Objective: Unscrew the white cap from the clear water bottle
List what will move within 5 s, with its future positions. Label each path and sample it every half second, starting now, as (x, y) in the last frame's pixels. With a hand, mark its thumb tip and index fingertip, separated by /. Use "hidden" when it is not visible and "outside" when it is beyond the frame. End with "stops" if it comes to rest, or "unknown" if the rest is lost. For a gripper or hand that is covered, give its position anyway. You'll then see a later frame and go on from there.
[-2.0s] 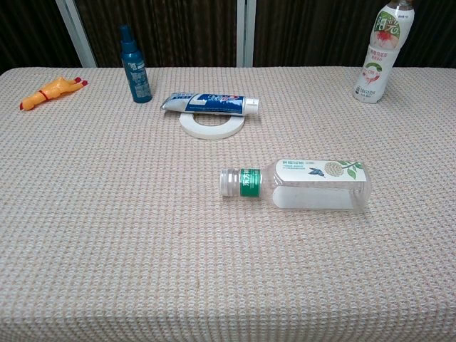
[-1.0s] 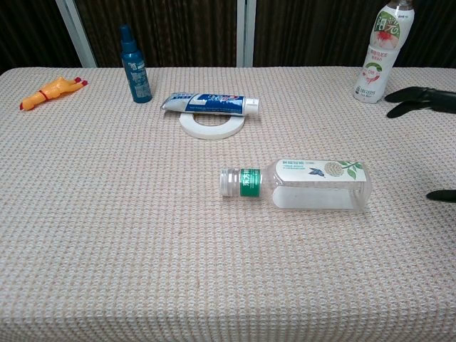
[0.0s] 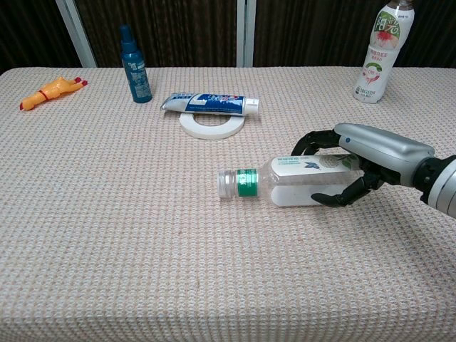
clear water bottle with green label: (296, 182) (278, 149) (232, 97) (216, 80) (212, 80) (211, 76) (206, 80) (205, 79) (207, 75) (205, 79) (207, 75)
white bottle cap: (225, 185) (199, 139) (144, 52) (129, 24) (125, 24) (123, 18) (118, 24) (113, 22) (115, 18) (110, 21) (114, 18)
left robot hand: outside outside (34, 65)/(32, 0) (88, 48)/(103, 0) (105, 42)/(120, 0) (113, 33)/(130, 0) (113, 26)/(127, 0) (111, 25)/(124, 0) (107, 26)/(126, 0) (110, 24)/(121, 0) (109, 29)/(125, 0)
right robot hand: (311, 197)/(291, 158) (295, 167)/(276, 126) (261, 122)/(241, 76) (247, 107)/(231, 61) (244, 107)/(228, 60) (242, 104)/(227, 58) (238, 108)/(222, 62) (237, 107)/(220, 61) (238, 104)/(222, 58) (237, 107)/(221, 60) (239, 104)/(223, 57)

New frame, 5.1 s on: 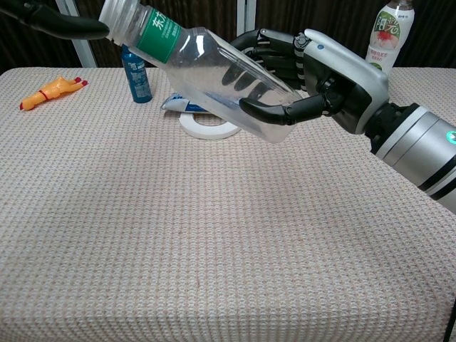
clear water bottle with green label: (208, 73) (207, 76) (207, 78) (208, 78) (213, 71) (214, 66) (214, 68) (214, 71) (215, 72) (215, 74) (245, 76)
white bottle cap: (115, 16) (113, 18) (110, 19) (111, 18) (119, 12) (119, 4) (119, 7) (119, 11) (119, 12) (114, 10) (84, 26)
left robot hand: (108, 31)/(126, 0) (110, 25)/(124, 0) (110, 22)/(120, 0) (107, 24)/(119, 0) (98, 39)/(123, 0) (104, 15)/(129, 0) (109, 20)/(129, 0) (113, 25)/(128, 0) (116, 26)/(129, 0) (111, 21)/(123, 0) (80, 39)/(95, 12)
right robot hand: (240, 103)/(224, 56) (239, 104)/(223, 58) (239, 106)/(222, 59) (240, 106)/(224, 60) (245, 100)/(229, 55) (246, 96)/(229, 52) (246, 98)/(229, 53) (246, 100)/(229, 55) (246, 102)/(229, 56) (246, 103)/(229, 57) (274, 102)/(257, 56)

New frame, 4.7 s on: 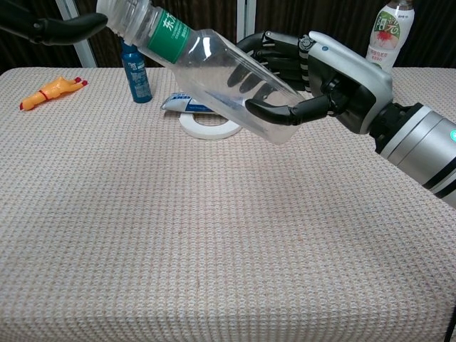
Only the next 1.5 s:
clear water bottle with green label: (214, 74) (266, 77) (288, 109) (306, 134)
white bottle cap: (110, 9) (67, 38) (90, 119) (108, 184)
left robot hand: (107, 19)/(119, 0) (62, 53)/(80, 19) (69, 110)/(94, 67) (74, 156)/(106, 105)
right robot hand: (246, 103)/(229, 57) (294, 102)/(276, 55) (311, 128)/(289, 86) (325, 149)/(300, 110)

